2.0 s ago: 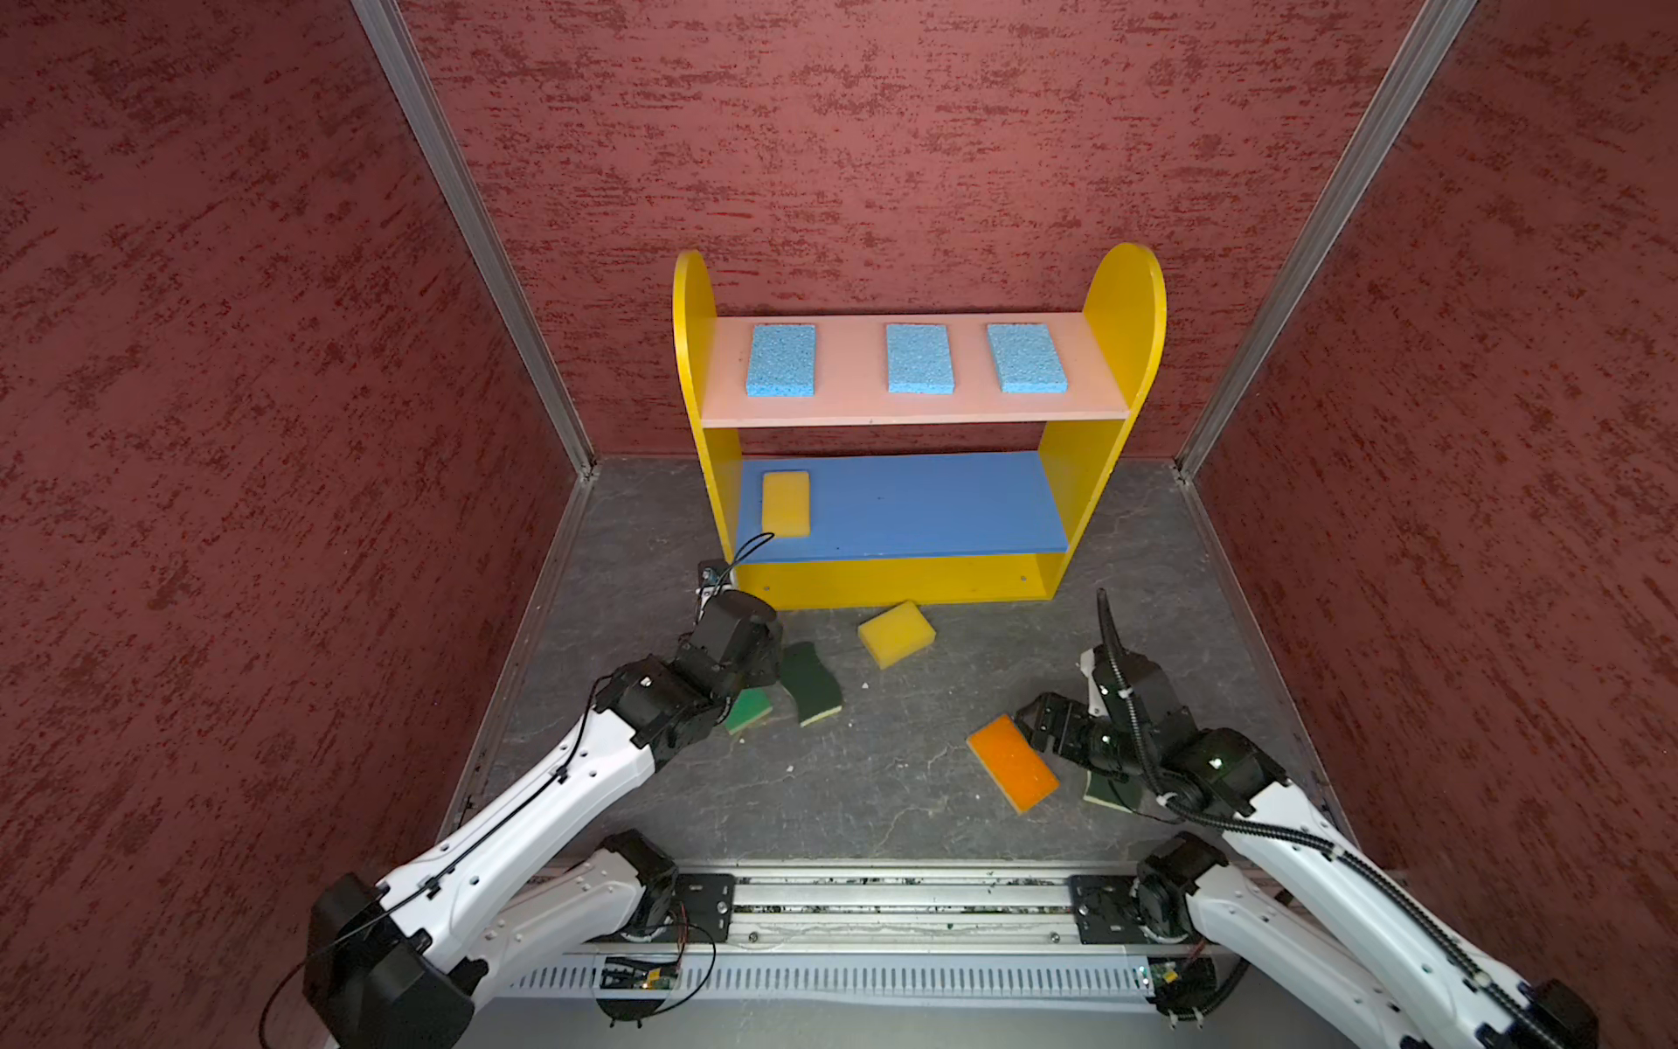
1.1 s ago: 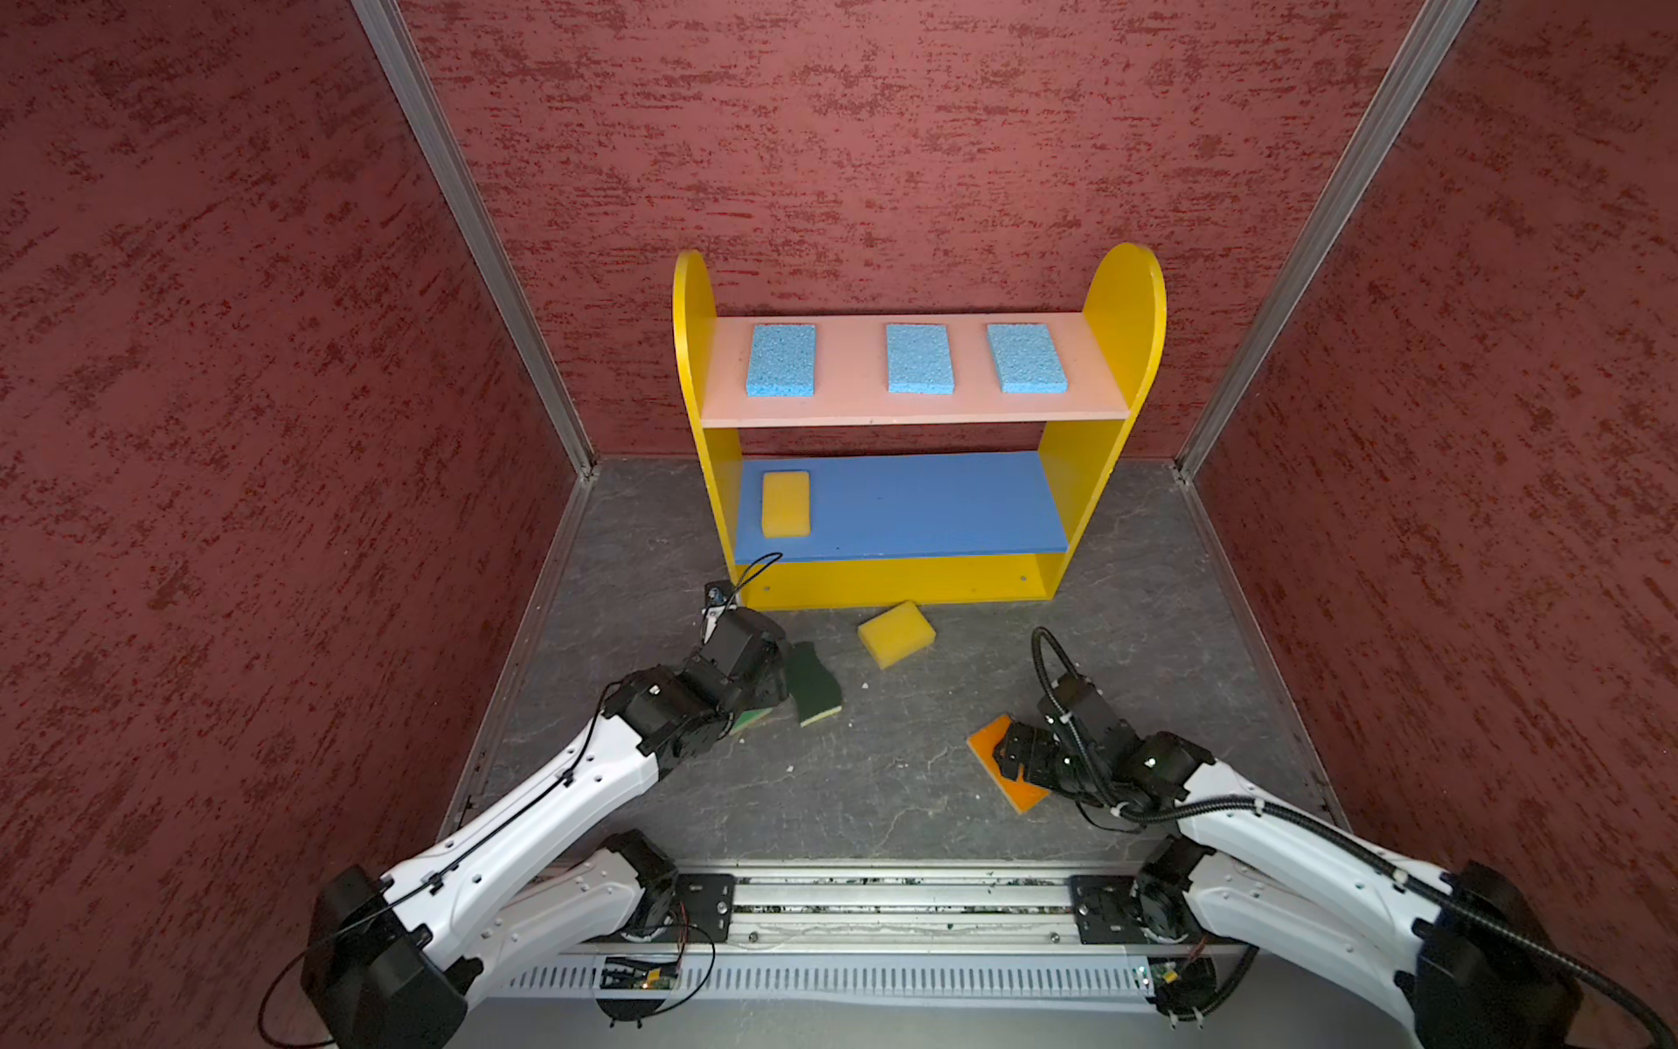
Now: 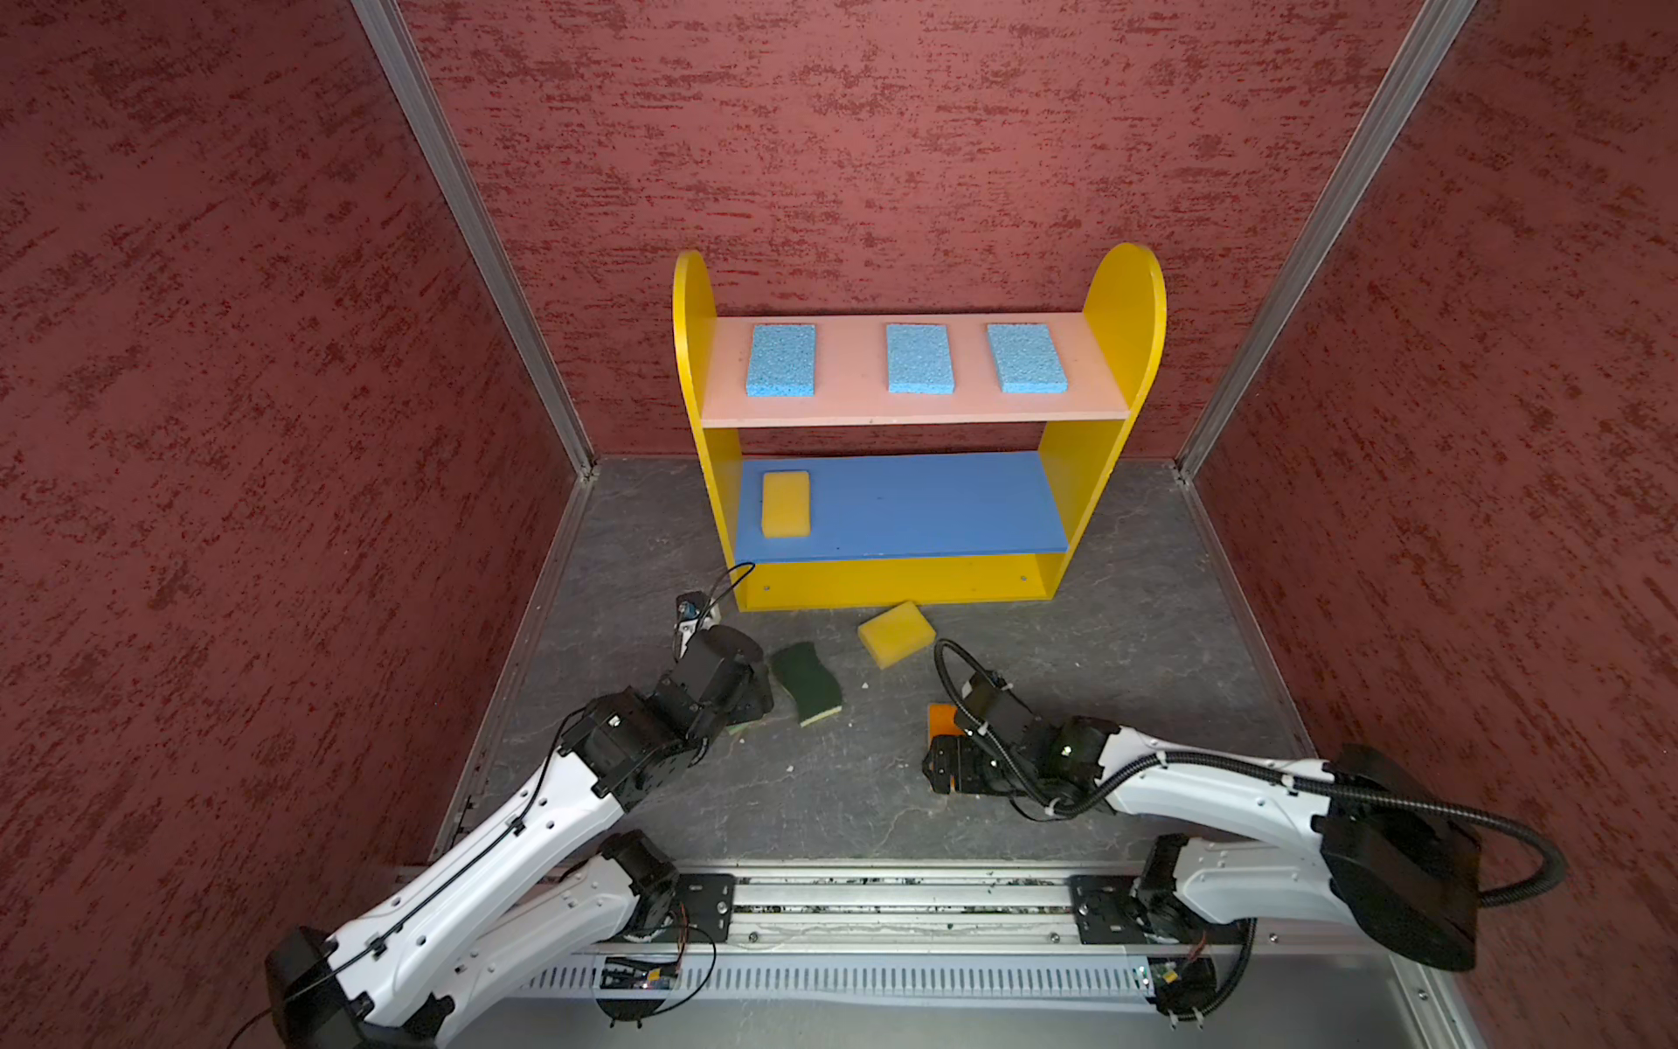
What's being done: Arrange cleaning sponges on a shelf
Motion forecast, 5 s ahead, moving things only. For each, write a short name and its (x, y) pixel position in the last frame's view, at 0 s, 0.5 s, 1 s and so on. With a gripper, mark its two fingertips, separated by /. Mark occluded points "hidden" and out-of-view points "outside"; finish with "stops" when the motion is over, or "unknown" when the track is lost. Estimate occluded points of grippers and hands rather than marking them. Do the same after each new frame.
orange sponge: (957, 742) hidden (954, 737) (954, 737) (949, 724) (924, 663) (918, 607) (912, 551) (906, 504) (898, 496) (896, 490)
robot's left gripper: (710, 677)/(762, 667) (706, 678)/(758, 668) (709, 681)/(760, 672) (713, 679)/(764, 670) (713, 680)/(764, 670) (708, 673)/(759, 663) (696, 653)/(748, 641) (684, 616)/(736, 603) (686, 597)/(738, 585) stops
robot's right gripper: (924, 769)/(982, 771) (923, 770)/(984, 770) (925, 774)/(983, 771) (931, 779)/(979, 776) (934, 775)/(974, 771) (905, 703)/(945, 698) (917, 614)/(957, 611) (899, 563)/(937, 560) (892, 535)/(929, 533) (885, 519)/(921, 517) (887, 518)/(924, 517)

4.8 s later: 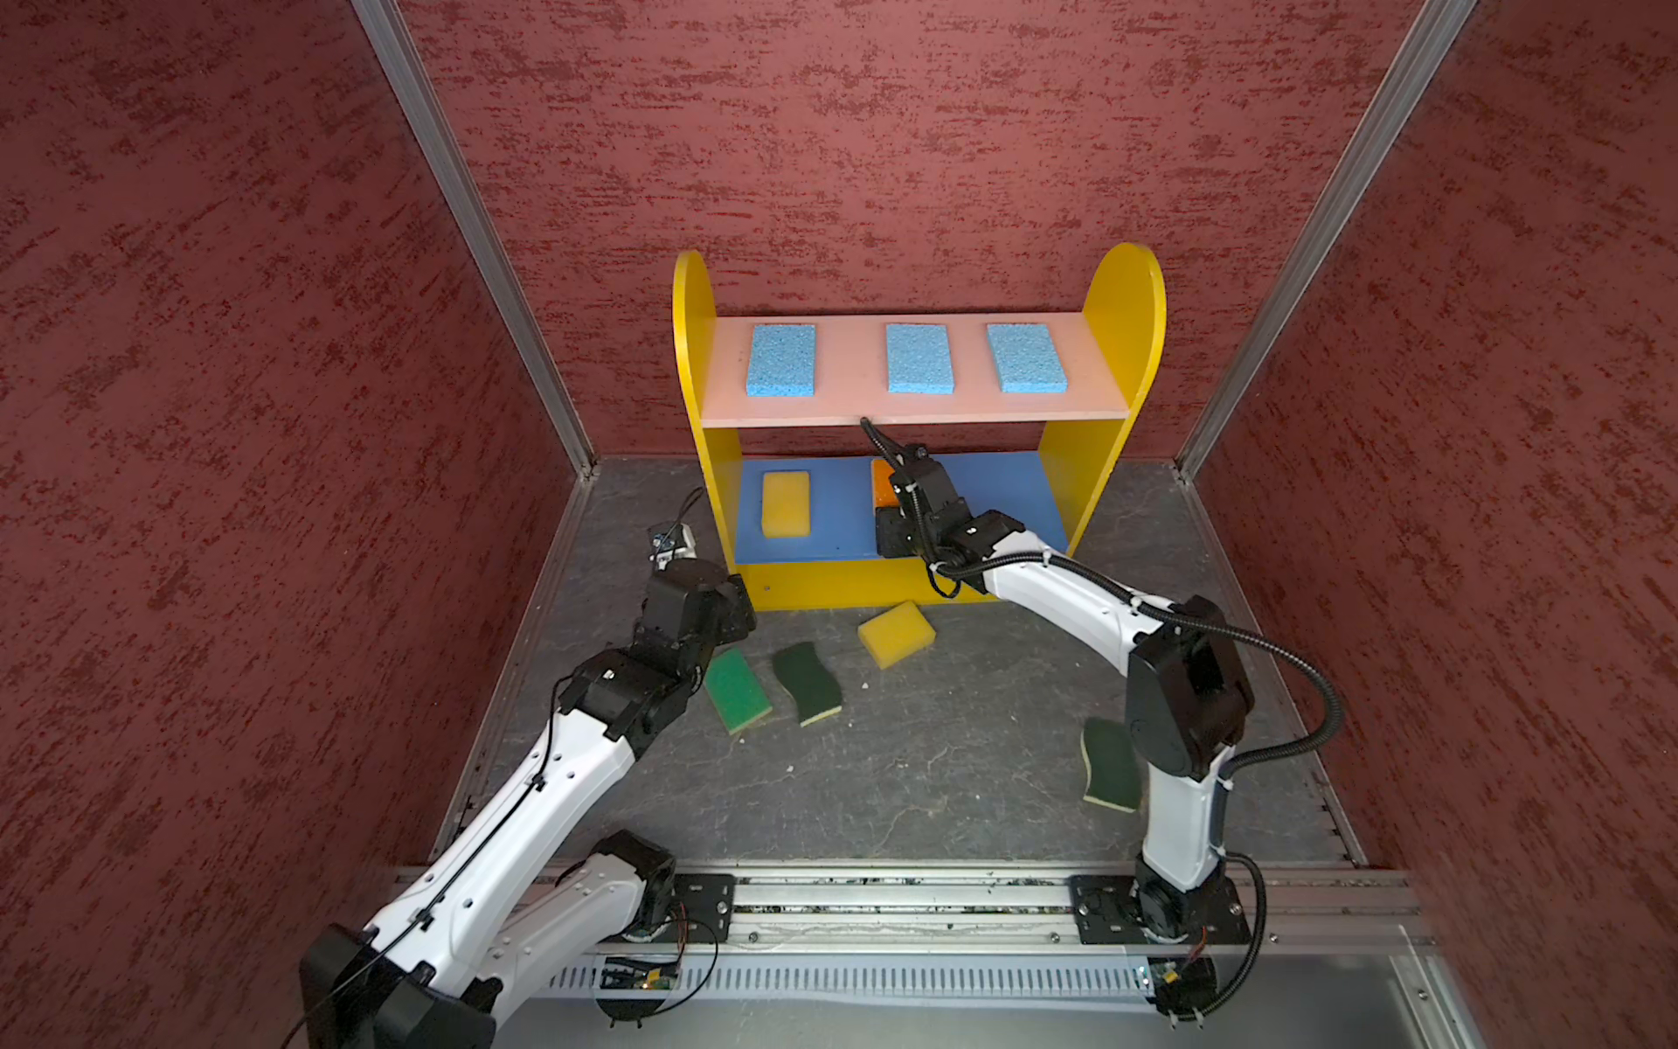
robot's left gripper: (688, 593)/(739, 580) (691, 590)/(742, 578) (695, 590)/(745, 578) (695, 590)/(745, 578) (694, 590)/(744, 578) (688, 591)/(739, 577) (686, 600)/(736, 585) (699, 618)/(750, 605) (707, 632)/(757, 619) (704, 650)/(753, 636) (708, 655)/(757, 643)
robot's right gripper: (884, 519)/(920, 517) (889, 516)/(926, 516) (890, 516)/(929, 516) (885, 517)/(928, 517) (882, 517)/(929, 518) (883, 523)/(930, 525) (894, 538)/(946, 541) (901, 588)/(953, 594) (885, 634)/(933, 650) (867, 643)/(911, 666) (869, 649)/(909, 673)

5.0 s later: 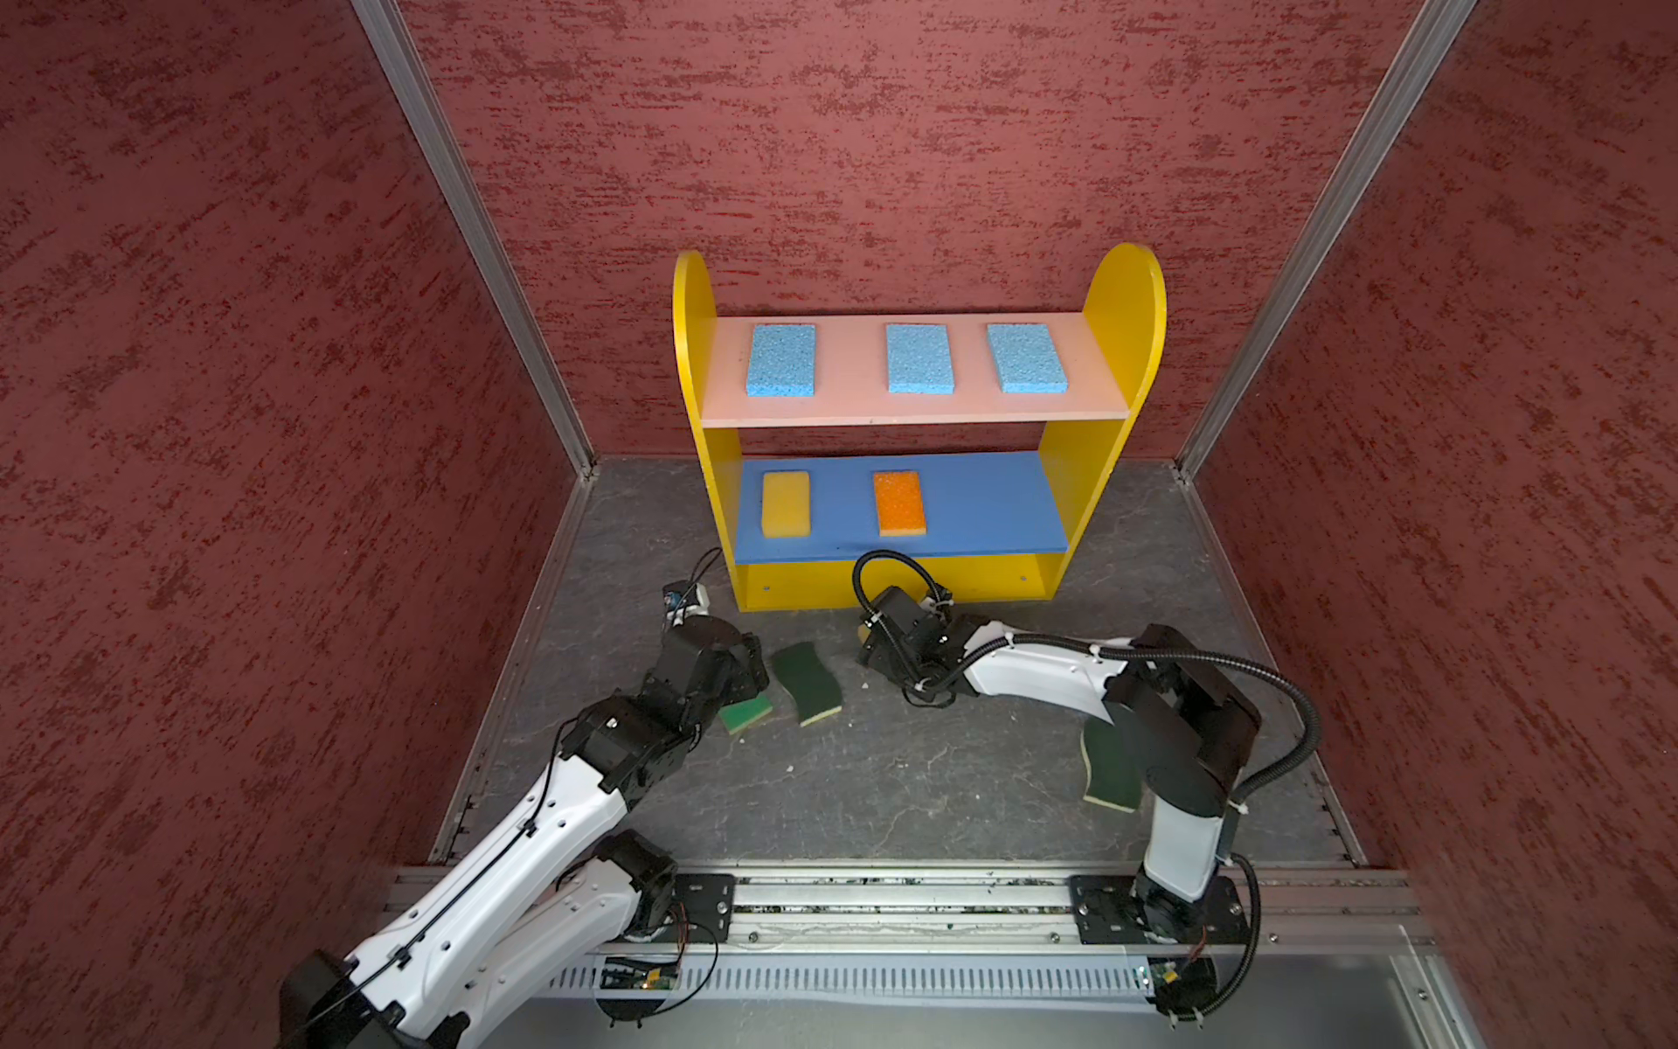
robot's right gripper: (869, 649)/(909, 673) (876, 653)/(909, 671) (893, 653)/(916, 666) (914, 667)/(934, 676) (925, 660)/(965, 677) (892, 636)/(948, 660) (893, 638)/(947, 664) (889, 637)/(943, 662) (898, 643)/(941, 664) (916, 655)/(957, 676) (913, 651)/(969, 679)

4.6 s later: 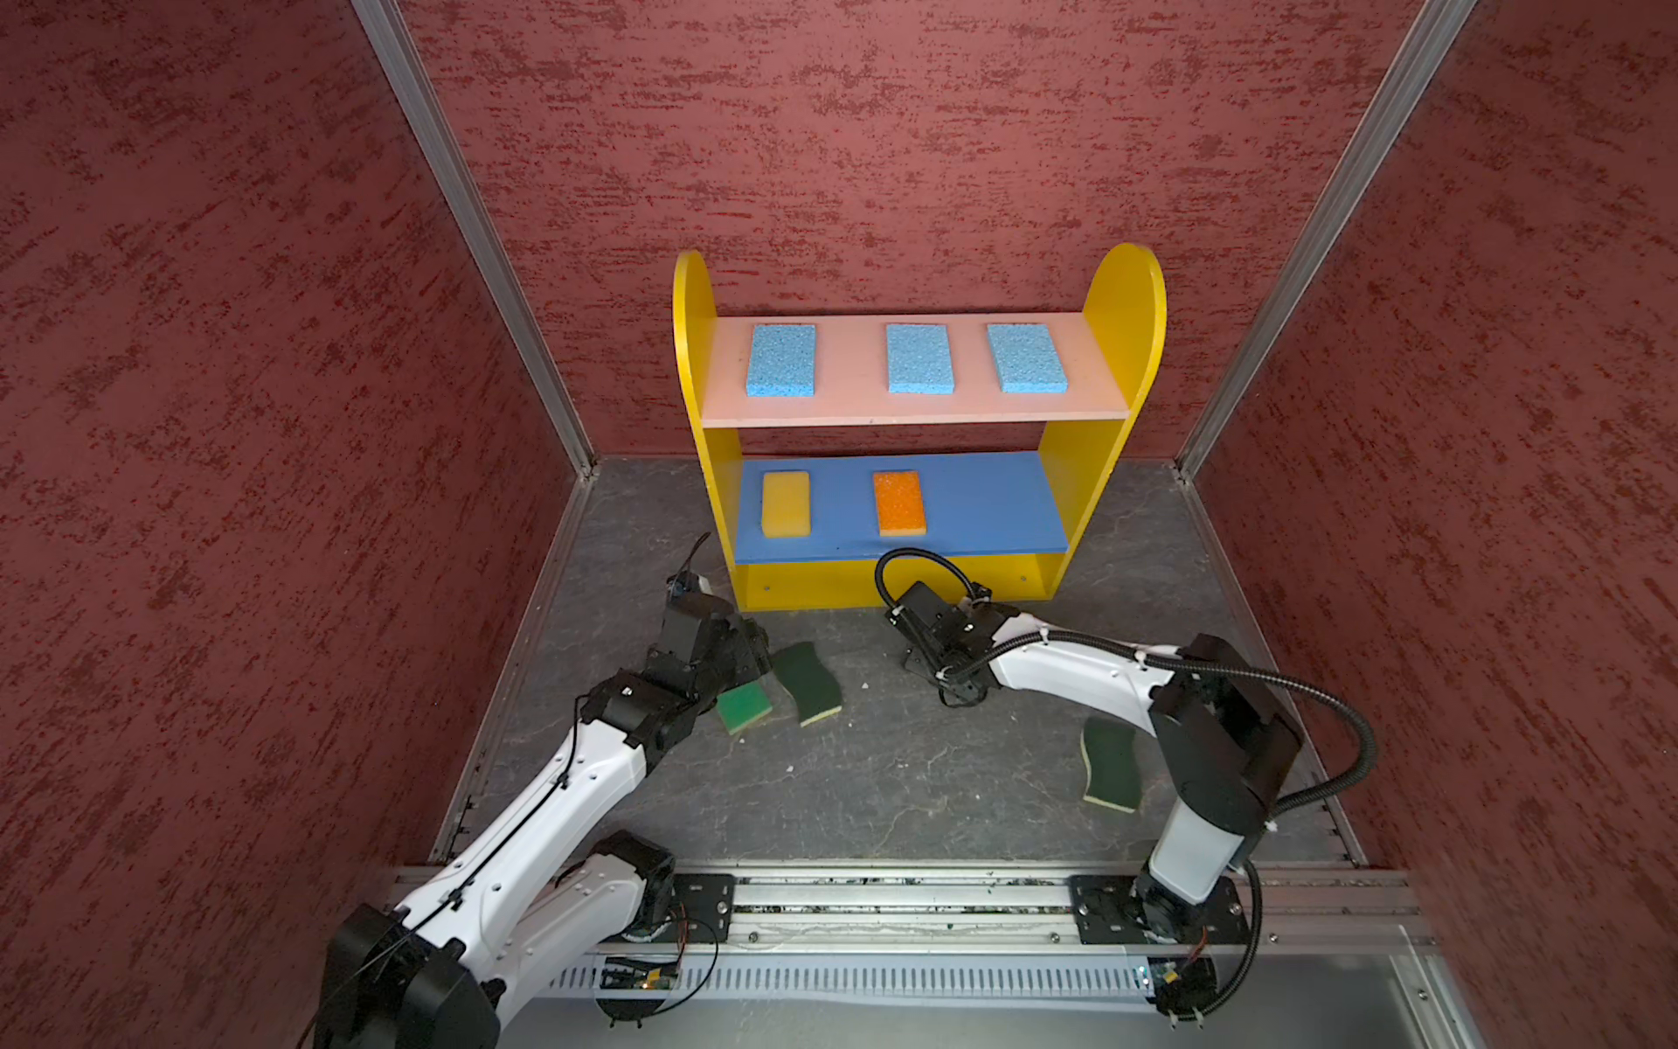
robot's right gripper: (918, 655)/(961, 677) (908, 648)/(964, 676) (903, 650)/(960, 676) (909, 657)/(965, 682) (910, 659)/(964, 684) (915, 664)/(964, 686) (918, 666)/(964, 687) (924, 673)/(966, 687) (937, 668)/(981, 674) (960, 639)/(1007, 638) (992, 611)/(1038, 607)

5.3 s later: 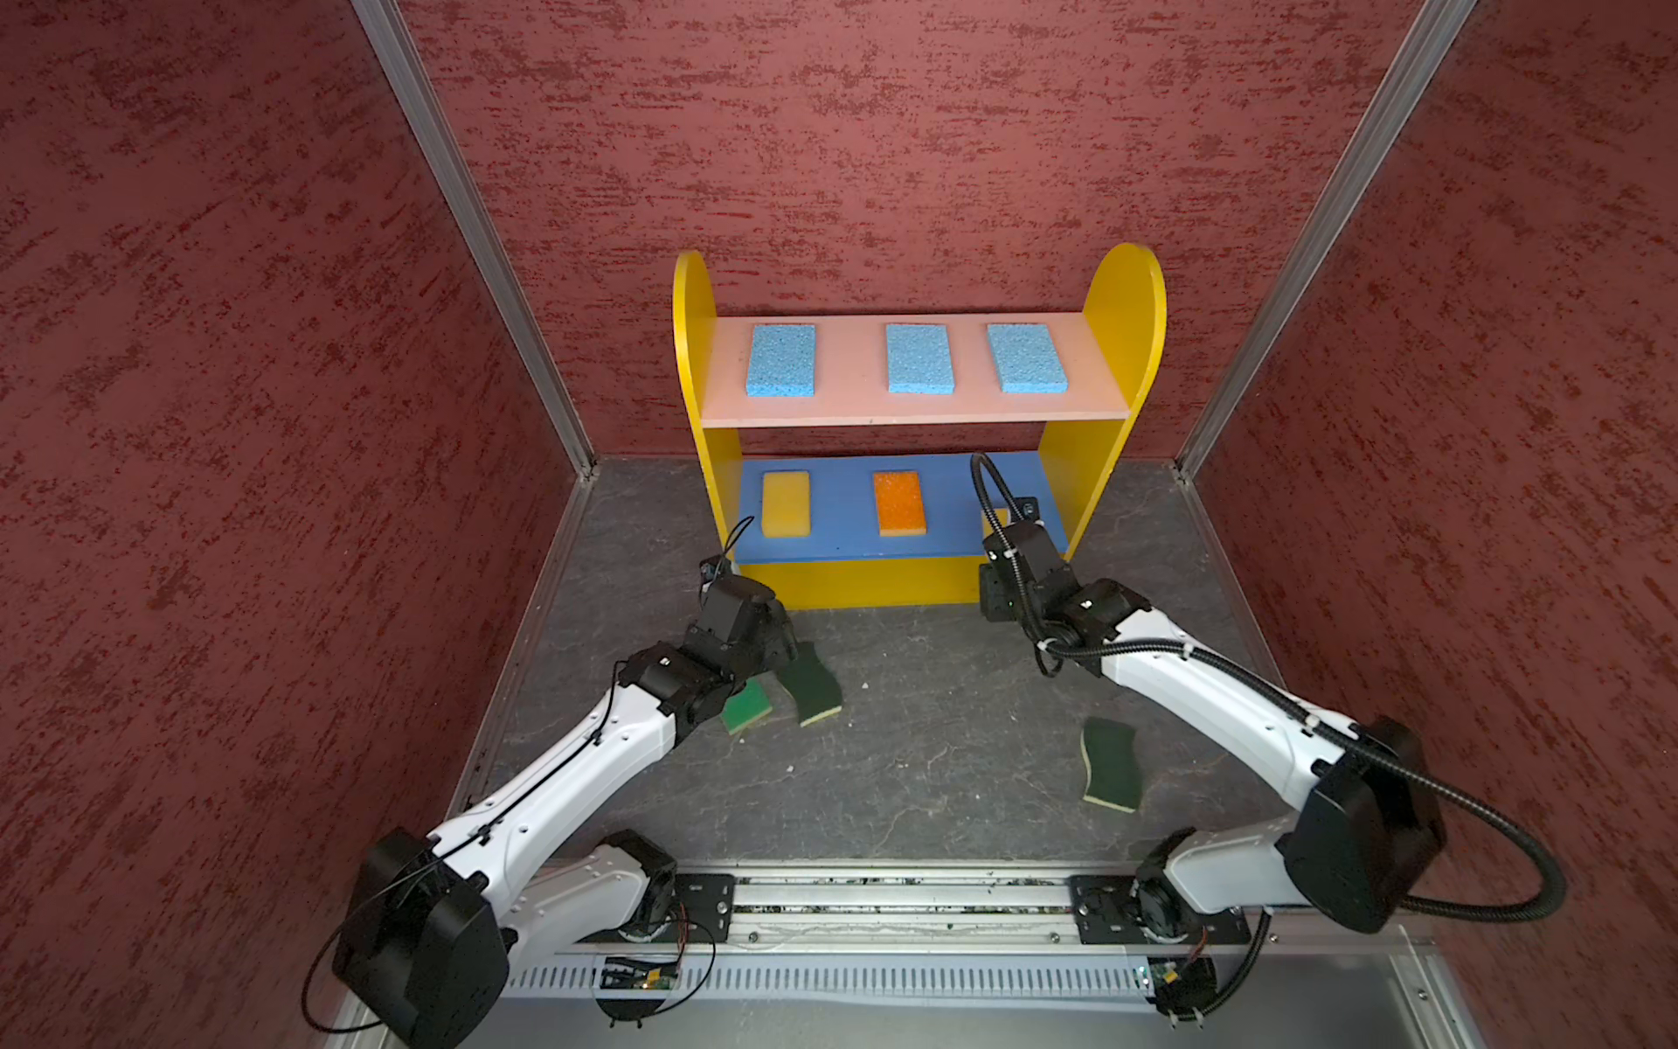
yellow sponge: (1007, 543) (1005, 523) (1007, 506) stops
robot's right gripper: (992, 575)/(1037, 572) (994, 548)/(1037, 546) (994, 534)/(1036, 532) (986, 526)/(1027, 524) (988, 518)/(1029, 517) (988, 519)/(1031, 517) (988, 524)/(1034, 522) (987, 527)/(1038, 524) (986, 528)/(1042, 525) (985, 529)/(1043, 527) (996, 539)/(1058, 540)

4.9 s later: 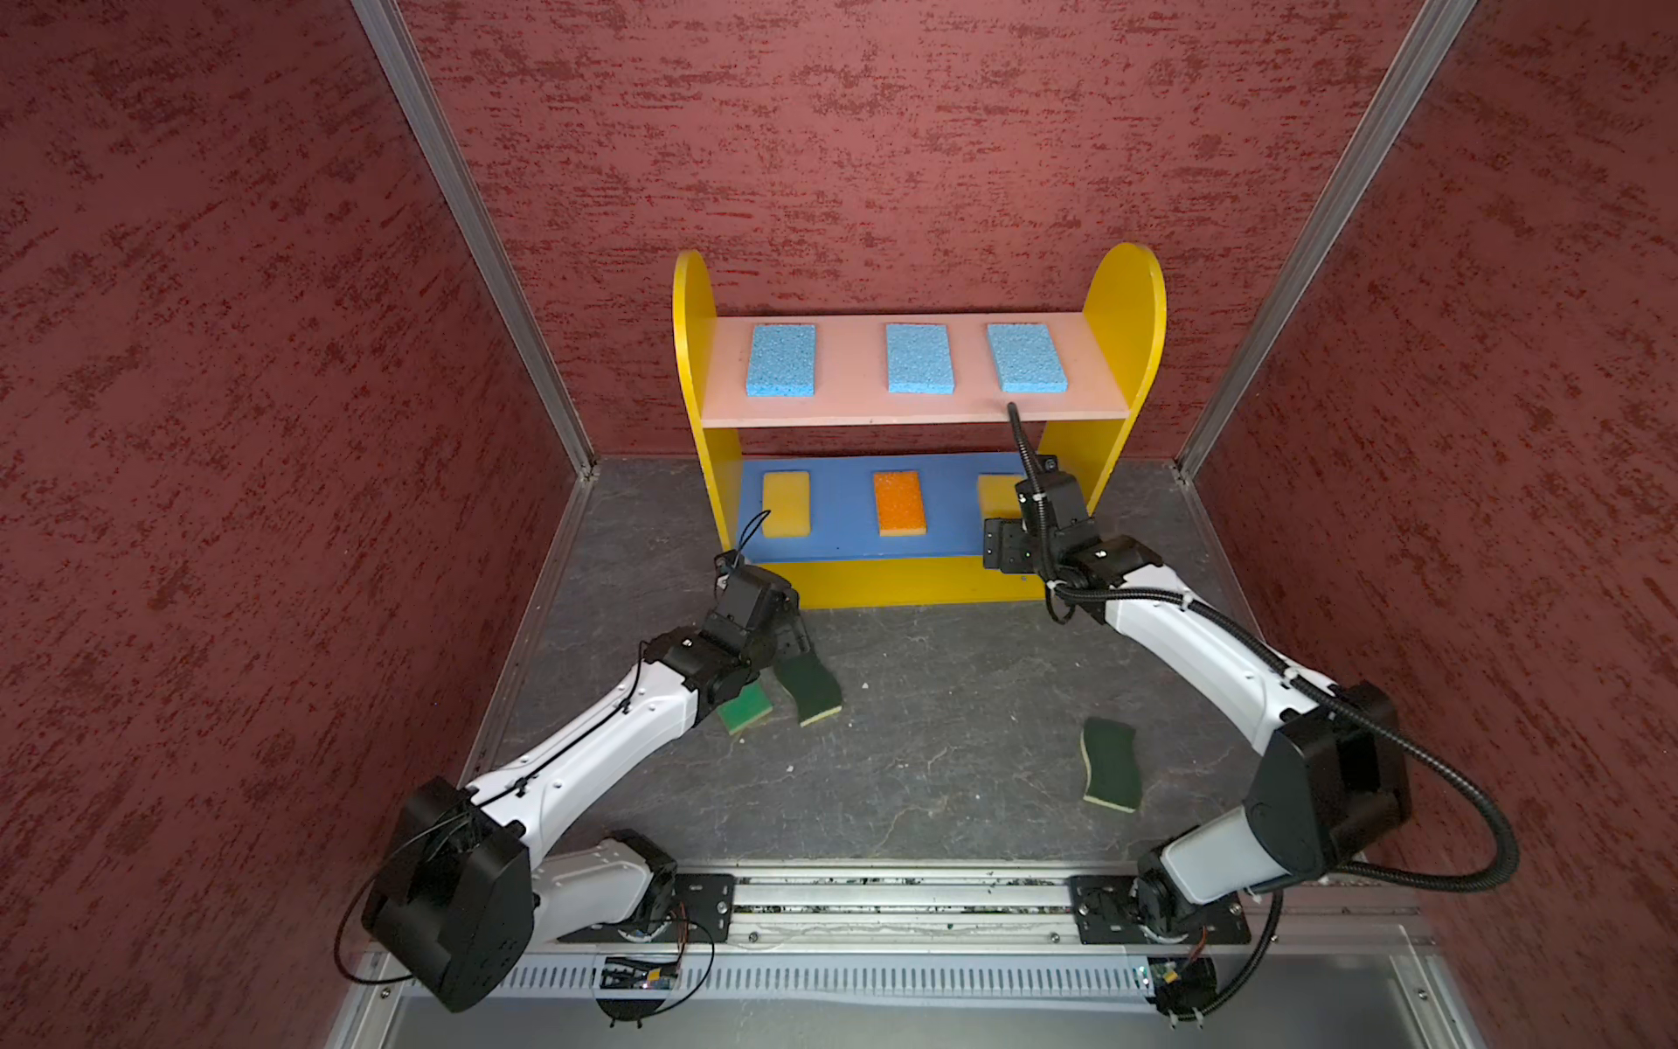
robot's left gripper: (755, 636)/(800, 620) (753, 641)/(800, 627) (740, 672)/(790, 661) (717, 692)/(770, 682) (710, 727)/(764, 717) (710, 718)/(763, 700) (712, 720)/(764, 703) (713, 722)/(765, 705) (725, 717)/(771, 703) (734, 704)/(774, 690) (746, 688)/(762, 683)
robot's right gripper: (995, 534)/(1057, 534) (1003, 575)/(1064, 580) (1034, 616)/(1098, 626) (1038, 654)/(1100, 670) (1059, 672)/(1118, 699) (1050, 657)/(1113, 682) (1041, 648)/(1103, 671) stops

